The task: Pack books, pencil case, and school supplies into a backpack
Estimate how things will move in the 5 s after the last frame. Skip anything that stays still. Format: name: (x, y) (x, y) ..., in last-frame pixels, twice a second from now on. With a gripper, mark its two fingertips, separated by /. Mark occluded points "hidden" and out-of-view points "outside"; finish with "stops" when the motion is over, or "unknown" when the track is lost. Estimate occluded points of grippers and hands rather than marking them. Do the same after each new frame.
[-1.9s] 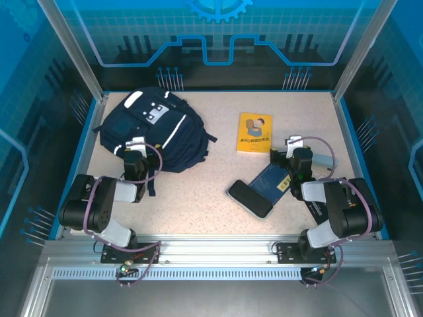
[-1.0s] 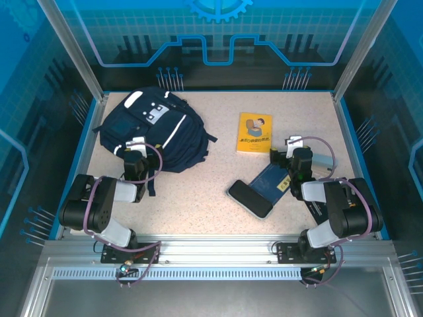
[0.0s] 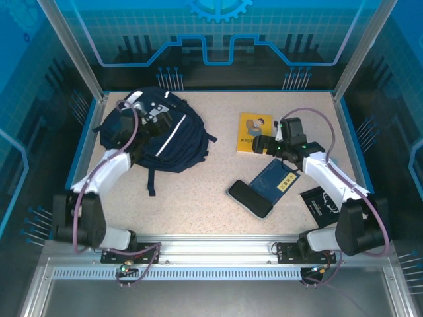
navy backpack: (155, 130) (152, 141) (150, 151) (149, 156) (154, 155) (167, 150) (179, 146) (184, 144) (184, 144) (182, 143) (181, 140)
left gripper: (169, 115)/(168, 129) (177, 133)/(173, 145) (184, 151)/(177, 161) (171, 160)/(164, 171) (158, 161)/(153, 171) (169, 156)/(164, 163) (180, 151)/(175, 156) (191, 153)/(187, 159) (203, 160)/(198, 167) (207, 164)/(203, 170) (202, 158)/(199, 162)
right gripper: (254, 141)/(259, 153) (244, 146)/(249, 156) (234, 151)/(240, 160) (209, 151)/(215, 158) (191, 150)/(198, 156) (197, 152)/(205, 158) (204, 154)/(211, 161) (215, 155)/(224, 163) (231, 156)/(241, 164) (236, 157)/(246, 165) (229, 155)/(236, 163)

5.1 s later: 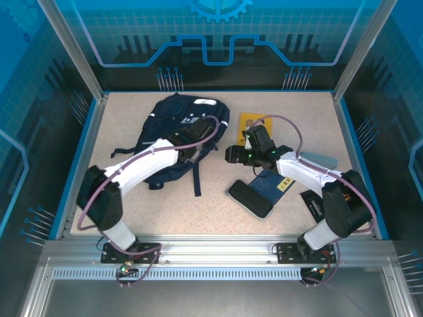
navy backpack: (181, 139) (183, 139) (185, 139) (185, 140) (186, 141) (190, 142) (193, 141) (196, 139) (197, 138) (197, 135) (196, 134)
left gripper: (200, 155)/(197, 158) (193, 152)/(191, 156) (191, 151)/(189, 155) (191, 151)/(189, 155) (193, 151)/(190, 155) (203, 147)/(201, 151) (208, 146)/(205, 151) (211, 154)/(206, 160) (211, 155)/(206, 161) (208, 152)/(205, 156) (206, 149)/(203, 151)
right gripper: (226, 153)/(231, 161) (221, 149)/(226, 157) (219, 147)/(223, 154) (217, 146)/(221, 151) (217, 147)/(220, 151) (217, 164)/(219, 169) (216, 169)/(219, 174) (227, 156)/(229, 161) (231, 151)/(233, 155) (230, 150)/(232, 155) (217, 161)/(219, 166)

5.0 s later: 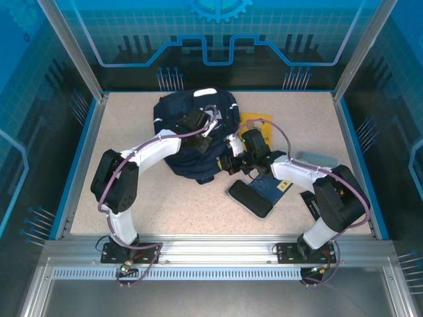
navy backpack: (196, 134) (196, 135) (195, 139) (194, 140) (192, 141) (187, 140) (181, 138) stops
left gripper: (206, 149)/(203, 151) (204, 149)/(202, 152) (201, 150)/(198, 153) (200, 153)/(198, 155) (204, 140)/(200, 150) (199, 152)/(194, 163) (194, 164)/(189, 175) (190, 169)/(186, 179) (187, 170)/(184, 178) (184, 170)/(182, 176) (181, 172)/(179, 177)
right gripper: (217, 161)/(219, 166) (208, 170)/(210, 174) (225, 145)/(233, 155) (221, 145)/(230, 157) (216, 145)/(219, 150) (206, 143)/(209, 147) (196, 140)/(199, 144) (191, 139)/(193, 143) (189, 139)/(192, 143) (187, 140)/(190, 144) (192, 141)/(194, 145)

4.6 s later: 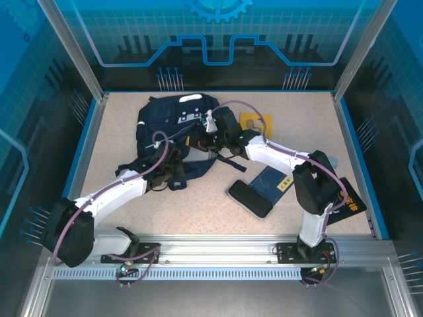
navy backpack: (177, 137) (179, 137) (180, 136) (183, 135) (188, 135) (188, 134) (190, 133) (192, 131) (194, 132) (195, 134) (197, 135)
left gripper: (184, 170)/(181, 176) (181, 173)/(179, 178) (179, 174)/(177, 179) (184, 172)/(182, 176) (197, 166)/(195, 170) (196, 165)/(195, 170) (188, 165)/(186, 169) (181, 161)/(179, 165) (184, 164)/(183, 169) (190, 169)/(188, 174) (196, 175)/(194, 180)
right gripper: (187, 140)/(190, 144) (193, 142)/(196, 146) (199, 143)/(202, 148) (207, 143)/(214, 152) (217, 155)/(229, 167) (212, 165)/(220, 174) (219, 164)/(222, 168) (219, 161)/(223, 166) (220, 159)/(224, 164) (220, 156)/(226, 163) (221, 154)/(228, 161)

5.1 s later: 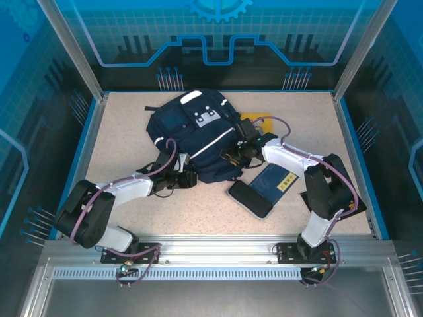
navy backpack: (197, 135) (197, 135) (196, 135) (196, 135) (192, 136) (188, 137) stops
yellow book: (256, 133) (256, 133) (256, 133) (256, 133) (256, 133) (256, 133) (256, 133) (256, 133) (256, 133) (255, 145) (254, 153)
left gripper: (197, 176)/(196, 182) (195, 174)/(193, 180) (192, 173)/(191, 178) (187, 172)/(185, 176) (174, 164)/(173, 168) (162, 152)/(161, 161) (164, 142)/(161, 158) (171, 137)/(165, 152) (187, 141)/(179, 153) (216, 144)/(207, 155) (236, 148)/(226, 157)
right gripper: (221, 153)/(228, 161) (222, 154)/(227, 160) (223, 155)/(227, 159) (225, 153)/(228, 157) (218, 153)/(223, 158) (211, 153)/(218, 161) (229, 147)/(236, 155) (244, 142)/(252, 148) (250, 138)/(262, 143) (248, 150)/(265, 153) (250, 157)/(266, 161)

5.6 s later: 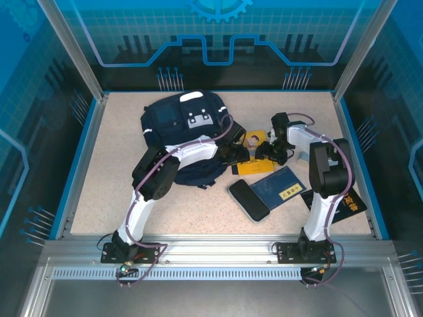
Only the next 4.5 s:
yellow book: (254, 153) (253, 153) (252, 153) (250, 153) (250, 153) (249, 152) (248, 148) (241, 140) (218, 145) (200, 154)
left gripper: (249, 155)/(239, 162) (251, 155)/(240, 163) (246, 156)/(236, 164) (242, 158)/(233, 164) (241, 158)/(232, 164) (243, 157)/(233, 164) (233, 138)/(224, 148) (215, 130)/(205, 144) (195, 138)/(184, 156) (182, 144)/(171, 164)
right gripper: (256, 155)/(268, 160) (255, 155)/(267, 160) (256, 156)/(268, 161) (255, 156)/(268, 162) (257, 155)/(265, 159) (260, 152)/(264, 155) (260, 142)/(263, 146) (254, 132)/(256, 136) (234, 137)/(236, 142) (217, 146)/(219, 151)

